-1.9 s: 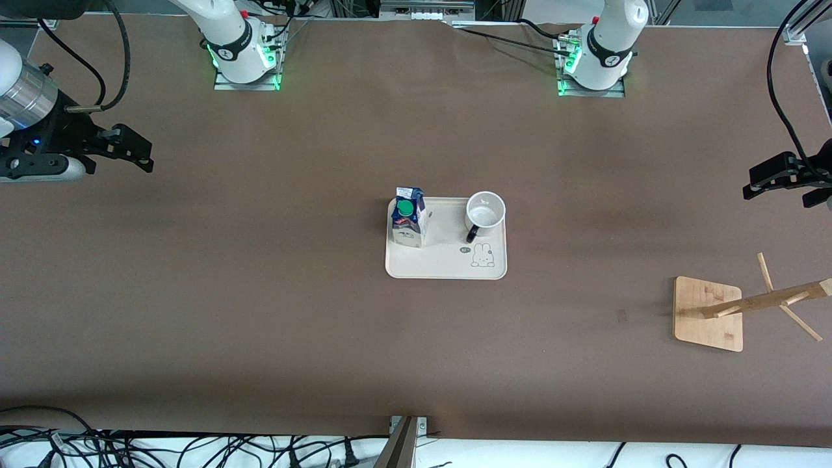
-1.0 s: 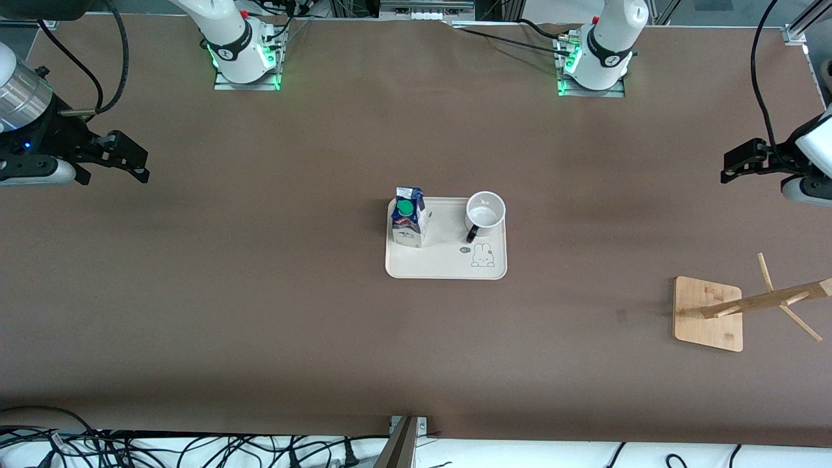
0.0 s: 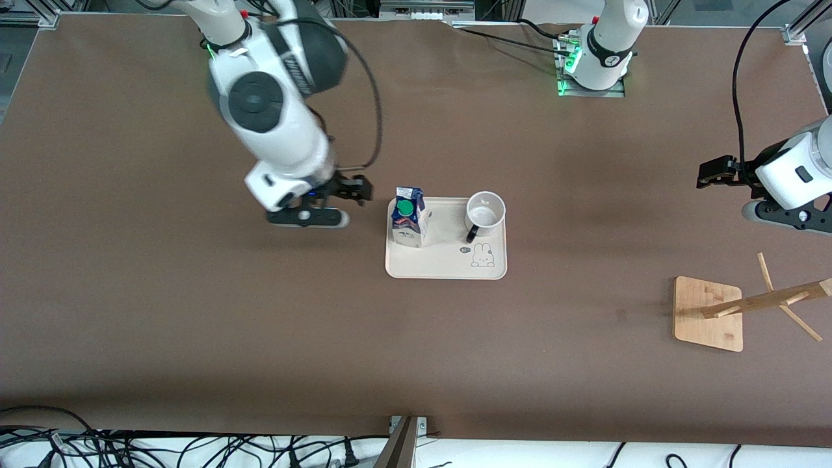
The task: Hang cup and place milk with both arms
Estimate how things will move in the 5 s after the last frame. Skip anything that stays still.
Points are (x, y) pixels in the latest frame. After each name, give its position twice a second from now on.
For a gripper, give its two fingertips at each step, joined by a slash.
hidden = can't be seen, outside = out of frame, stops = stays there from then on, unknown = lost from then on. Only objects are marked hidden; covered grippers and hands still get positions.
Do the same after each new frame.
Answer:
blue and white milk carton: (408, 217) (408, 217) (408, 217) (400, 218) (362, 223) (270, 234) (232, 239) (230, 236) stops
robot's left gripper: (700, 184)/(750, 193) (699, 178)/(748, 188) (703, 178)/(752, 187) (707, 175)/(755, 185) (696, 175)/(741, 188) (633, 192)/(673, 211) (559, 211)/(595, 232) (483, 209)/(520, 222) (458, 203)/(492, 213) (448, 199)/(482, 207) (451, 197)/(483, 205)
robot's right gripper: (315, 200)/(359, 201) (383, 203)/(422, 210) (387, 204)/(424, 212) (395, 210)/(413, 214) (355, 209)/(371, 211) (250, 232)/(266, 230) (211, 240)/(226, 238) (205, 240)/(233, 237) (191, 243)/(230, 238) (143, 224)/(189, 218) (86, 201)/(140, 199)

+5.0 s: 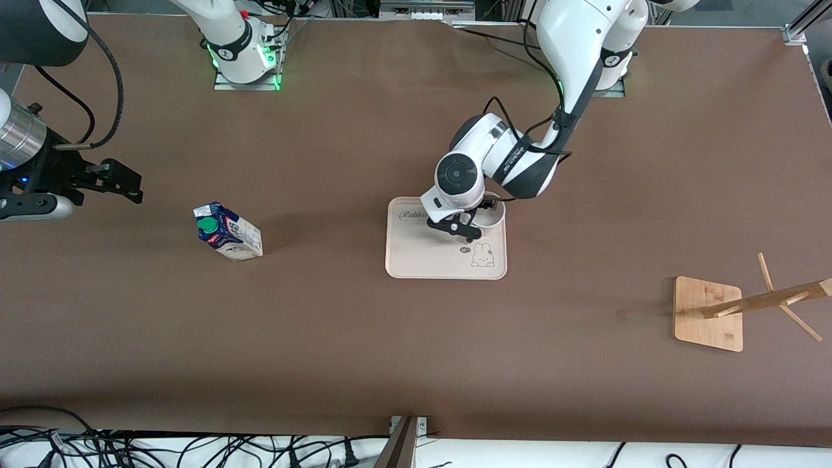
white smiley mug: (485, 214) (486, 215) (501, 218) (564, 234) (671, 260) (741, 281) (753, 280) (766, 275) (772, 309) (763, 296) (762, 297)
robot's left gripper: (452, 198)/(483, 205) (470, 206)/(476, 207) (469, 208)/(471, 208) (556, 226)/(560, 226) (679, 260)/(683, 259) (728, 280)/(730, 279) (743, 283)/(745, 282) (759, 277)/(761, 276) (766, 274)/(773, 271) (764, 231)/(798, 226) (719, 207)/(772, 209)

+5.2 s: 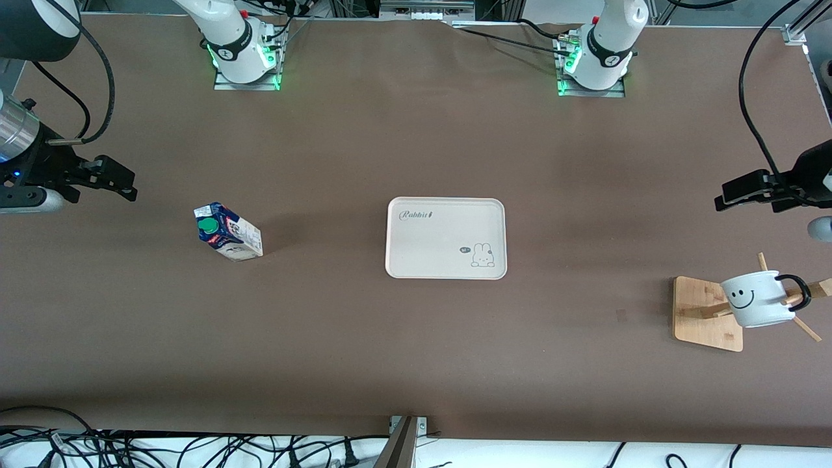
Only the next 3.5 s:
robot's left gripper: (719, 205)/(772, 207) (721, 181)/(772, 183) (677, 182)/(727, 186) (676, 184)/(727, 188) (683, 185)/(733, 188) (687, 188)/(737, 189) (694, 186)/(745, 188) (688, 191)/(738, 192)

